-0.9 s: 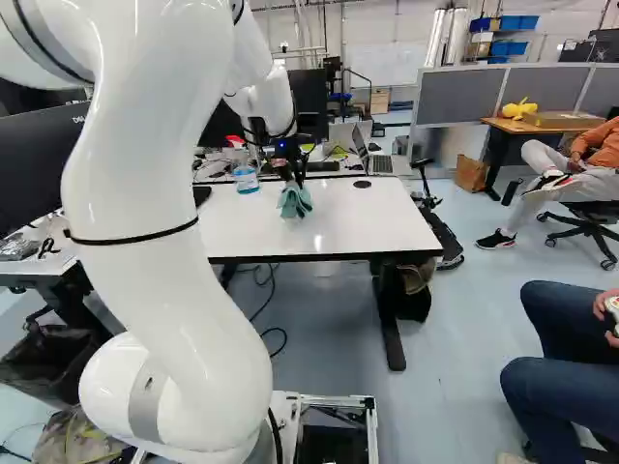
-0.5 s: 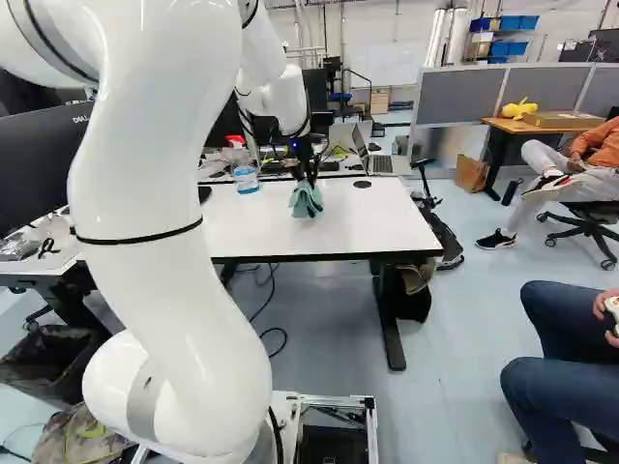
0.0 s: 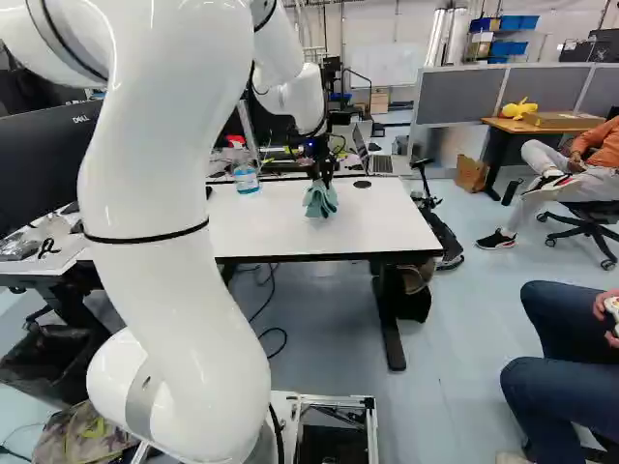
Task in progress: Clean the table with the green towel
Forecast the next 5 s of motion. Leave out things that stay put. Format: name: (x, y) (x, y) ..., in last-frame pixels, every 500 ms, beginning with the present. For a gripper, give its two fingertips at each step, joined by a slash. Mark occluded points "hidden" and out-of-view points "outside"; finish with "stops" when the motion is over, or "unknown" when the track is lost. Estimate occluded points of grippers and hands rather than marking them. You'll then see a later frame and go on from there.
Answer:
green towel: (320, 200) (335, 200) (349, 200) (361, 202) (368, 206) (366, 219) stops
robot's right gripper: (325, 193)/(329, 194) (340, 193)/(344, 194) (355, 193)/(359, 194) (371, 194)/(375, 195) (377, 194)/(381, 195) (365, 189)/(394, 196) (359, 186)/(398, 195) (355, 187)/(394, 195) (347, 189)/(385, 196) (335, 192)/(372, 198) (317, 197)/(355, 201)

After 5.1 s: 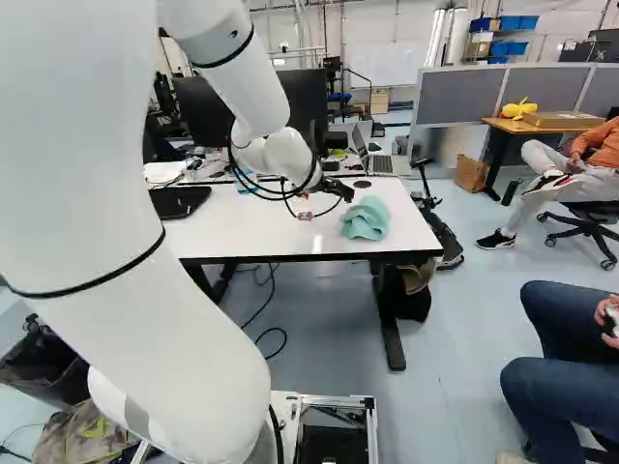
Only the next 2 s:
robot's right gripper: (313, 198)/(351, 202) (295, 205)/(334, 208) (280, 212)/(321, 214) (270, 218)/(312, 219) (265, 222)/(308, 222)

